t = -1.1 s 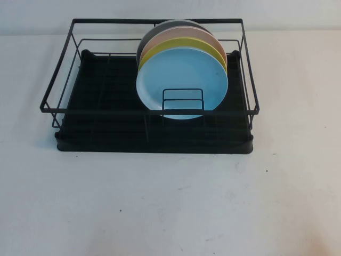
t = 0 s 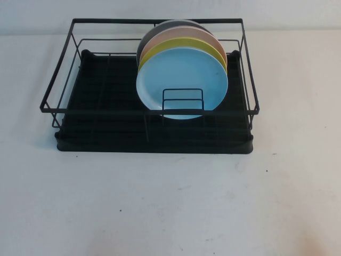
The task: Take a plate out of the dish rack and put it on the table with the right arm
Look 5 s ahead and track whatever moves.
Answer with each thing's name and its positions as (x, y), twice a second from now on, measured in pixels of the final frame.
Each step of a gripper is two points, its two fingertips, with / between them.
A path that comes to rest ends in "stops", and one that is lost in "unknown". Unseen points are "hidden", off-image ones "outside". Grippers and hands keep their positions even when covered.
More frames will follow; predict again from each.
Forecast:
light blue plate: (182, 83) (182, 83) (182, 83) (182, 83) (182, 83) (182, 83) (182, 83) (182, 83) (180, 72) (182, 29) (193, 88)
robot's right gripper: outside outside outside (303, 77)/(303, 77) (214, 65)/(214, 65) (205, 57)/(213, 44) (201, 61)/(208, 47) (197, 66)/(204, 53) (201, 59)/(203, 56) outside (244, 81)/(247, 79)

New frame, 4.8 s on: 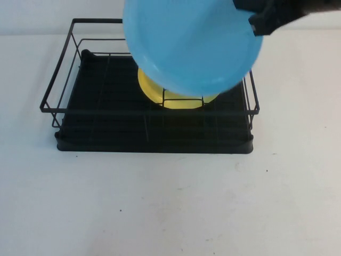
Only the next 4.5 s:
light blue plate: (193, 32) (193, 172) (183, 183) (182, 188) stops
robot's right gripper: (237, 5)/(241, 1) (232, 155)/(235, 155) (218, 176)/(221, 176) (218, 169)/(233, 171) (252, 138)/(252, 138) (300, 148)/(300, 148) outside outside outside outside

